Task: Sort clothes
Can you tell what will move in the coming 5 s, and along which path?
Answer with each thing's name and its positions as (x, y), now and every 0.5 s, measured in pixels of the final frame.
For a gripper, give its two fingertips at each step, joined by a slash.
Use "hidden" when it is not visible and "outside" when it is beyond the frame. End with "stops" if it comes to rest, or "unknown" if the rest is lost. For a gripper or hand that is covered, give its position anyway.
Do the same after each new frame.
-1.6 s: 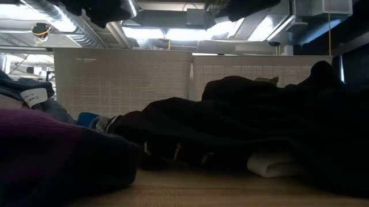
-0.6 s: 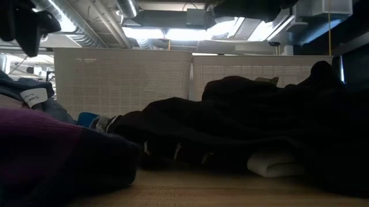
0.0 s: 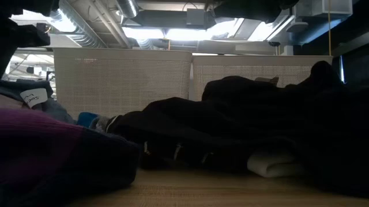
blue-gray sock with white label: (38, 103) (55, 76) (80, 46) (122, 14) (134, 17) hidden hidden hidden hidden hidden hidden
robot's left gripper: outside outside outside outside outside (152, 27)/(153, 27) (145, 43)/(150, 45) (130, 30)/(129, 27) (89, 30)/(78, 21) (46, 77)/(27, 67) (27, 94)/(4, 85)
robot's right gripper: outside/(215, 12) outside/(216, 12) outside/(216, 12) (207, 11)/(212, 23) (207, 13)/(212, 25) (209, 18)/(214, 29) stops

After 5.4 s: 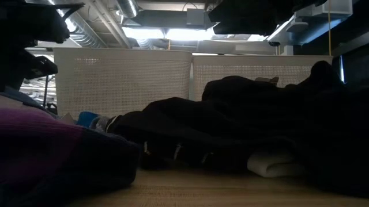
blue sock: (16, 101) (44, 87) (93, 63) (124, 48) (151, 34) hidden hidden hidden hidden hidden hidden
gray sock with blue toe: (97, 124) (97, 124) (96, 123) (100, 124) (104, 126) stops
robot's left gripper: (8, 100)/outside (23, 78)/(22, 77) (98, 15)/(97, 15) outside outside outside (145, 28)/(146, 29) (143, 49)/(145, 49) (136, 54)/(142, 55) (137, 38)/(139, 35) (115, 12)/outside

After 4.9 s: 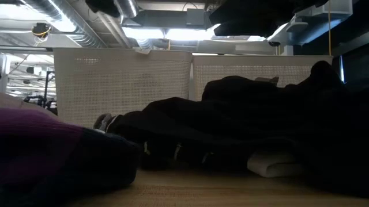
gray sock with blue toe: (105, 126) (105, 126) (105, 126) (105, 126) (105, 128) hidden hidden (133, 79) (140, 32) (140, 16) (134, 37)
robot's left gripper: (119, 17)/(113, 6) (111, 35)/(102, 24) (110, 78)/(99, 72) (116, 111)/(100, 111) (119, 129)/(99, 132) (114, 133)/(108, 134) (111, 124)/(110, 125) (128, 46)/(127, 46) outside outside outside

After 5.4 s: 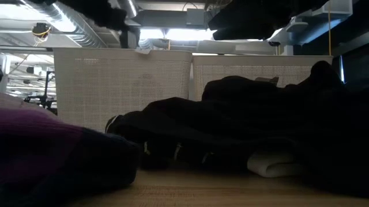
white laundry basket: (122, 95) (121, 95) (120, 94) (118, 93) stops
robot's left gripper: (127, 30)/(127, 30) (127, 48)/(129, 49) (123, 54)/(128, 57) (135, 9)/(137, 4) outside (95, 50)/(71, 41) (114, 82)/(88, 81) (149, 91)/(138, 93) (141, 96)/(129, 98) (133, 94)/(117, 94) (132, 94)/(117, 95)
robot's right gripper: (209, 27)/(214, 36) (209, 27)/(214, 36) (209, 27)/(214, 36) (209, 28)/(214, 37) (209, 28)/(214, 37) (209, 28)/(214, 37) (209, 28)/(214, 37) (216, 22)/(214, 37) outside outside outside

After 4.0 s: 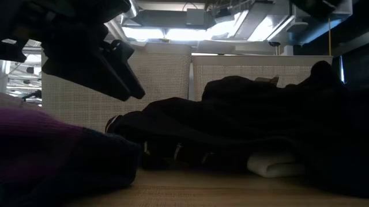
dark sock with purple toe: hidden hidden hidden hidden (288, 48) (175, 8) (159, 24) (159, 42) hidden hidden hidden
robot's left gripper: (141, 96)/(129, 98) (133, 94)/(117, 94) (132, 94)/(117, 95) (131, 95)/(116, 95) (125, 95)/(107, 96) (115, 83)/(92, 84) (115, 84)/(95, 81) stops
robot's right gripper: outside outside outside outside outside outside (154, 0)/(155, 0) (162, 32)/(163, 33) (158, 28)/(168, 34) outside/(181, 9) outside/(226, 6)

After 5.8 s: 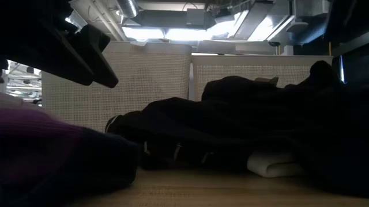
large black garment: (271, 125) (268, 127) (266, 128) (265, 117) (267, 100) (273, 89) (271, 81) (263, 70) (251, 52) (249, 49) (253, 53)
black sock with white stripes: (167, 146) (164, 145) (161, 144) (160, 144) (160, 144) (160, 144) (157, 142) (152, 139) (150, 138) stops
white sock: (308, 161) (304, 160) (299, 158) (298, 158) (298, 158) (298, 158) (297, 157) stops
robot's left gripper: (115, 84)/(95, 82) (120, 85)/(102, 84) (119, 86)/(101, 85) (119, 85)/(102, 84) (119, 86)/(102, 84) (119, 85)/(102, 84) (123, 68)/(105, 64) outside outside outside outside
robot's right gripper: (347, 29)/(324, 42) (328, 92)/(310, 95) (273, 130)/(261, 122) (256, 98)/(254, 97) (234, 12)/(234, 12) outside outside outside outside outside outside

